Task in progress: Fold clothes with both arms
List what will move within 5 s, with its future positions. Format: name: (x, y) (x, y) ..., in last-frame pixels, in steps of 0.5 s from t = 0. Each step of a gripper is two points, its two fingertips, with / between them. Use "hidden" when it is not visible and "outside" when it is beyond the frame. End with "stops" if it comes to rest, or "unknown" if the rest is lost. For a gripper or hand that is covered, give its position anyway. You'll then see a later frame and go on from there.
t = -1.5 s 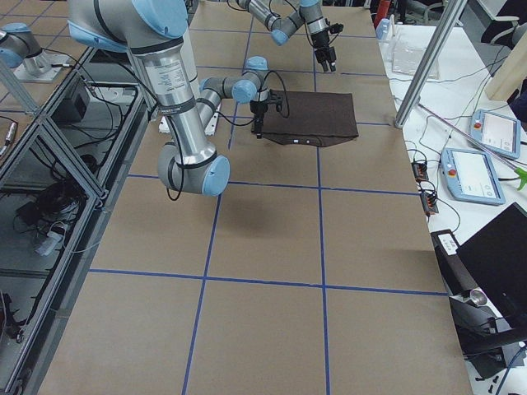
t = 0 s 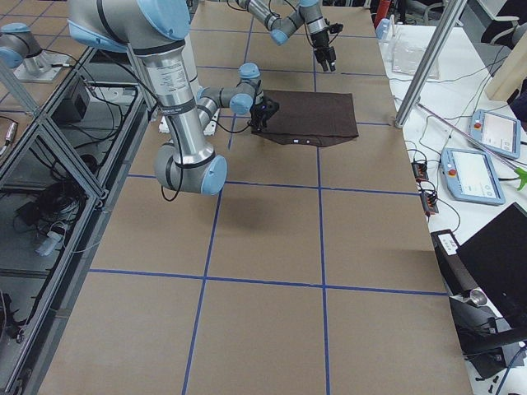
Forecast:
robot's left gripper: (326, 72)/(333, 72) (326, 72)/(333, 72) (326, 72)/(333, 72) (327, 72)/(333, 72) (327, 72)/(333, 71) (326, 71)/(333, 71) (310, 69)/(317, 67) (272, 83)/(279, 84) (256, 91)/(262, 94) (250, 94)/(256, 97) (248, 95)/(253, 98)
robot's right gripper: (265, 127)/(260, 133) (263, 129)/(260, 132) (265, 127)/(256, 135) (263, 129)/(256, 135) (260, 130)/(255, 135) (258, 131)/(257, 131) (257, 122)/(256, 123) stops

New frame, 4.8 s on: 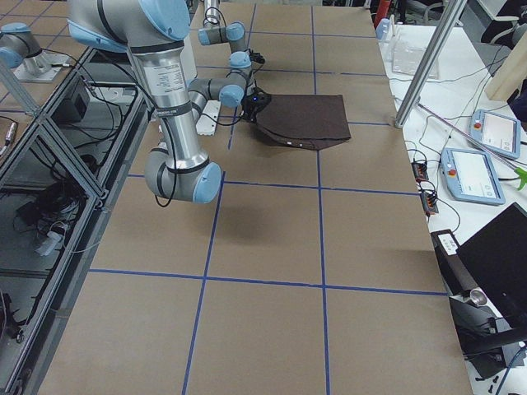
dark brown shirt: (300, 120) (300, 120) (292, 121) (284, 122) (288, 123) (296, 123) (303, 123) stops
robot's left gripper: (248, 95)/(254, 98) (249, 97)/(250, 98) (246, 94)/(246, 94) (240, 84)/(240, 84) (266, 71)/(266, 71) (297, 75)/(298, 75) (330, 84)/(331, 85) (333, 72)/(338, 76) (316, 76)/(322, 79) (301, 98)/(302, 99) (319, 105)/(319, 105)
robot's right gripper: (254, 122)/(254, 123) (254, 121)/(254, 122) (251, 118)/(251, 119) (237, 115)/(236, 116) (267, 109)/(266, 110) (305, 112)/(304, 113) (341, 126)/(337, 132) (363, 126)/(355, 141) (371, 130)/(364, 146) stops

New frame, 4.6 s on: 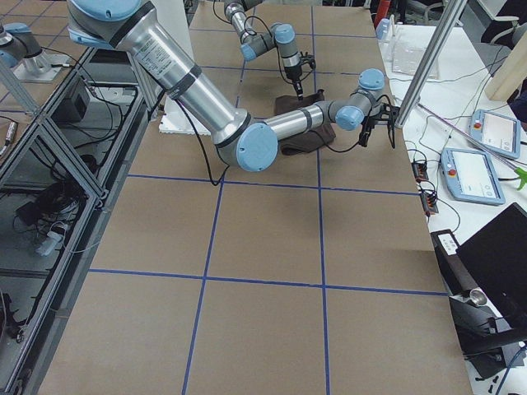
robot's left gripper: (301, 100)/(302, 101) (324, 104)/(324, 104) (359, 75)/(360, 75) (360, 36)/(360, 36) (353, 1)/(352, 2) outside outside outside stops
robot's right gripper: (371, 129)/(364, 146) (369, 130)/(363, 147) (368, 131)/(362, 148) (374, 146)/(370, 165) (384, 182)/(388, 204) (382, 190)/(388, 213) (378, 200)/(383, 225) (362, 204)/(369, 229) (361, 198)/(368, 222) (356, 200)/(364, 224) (355, 197)/(364, 221)

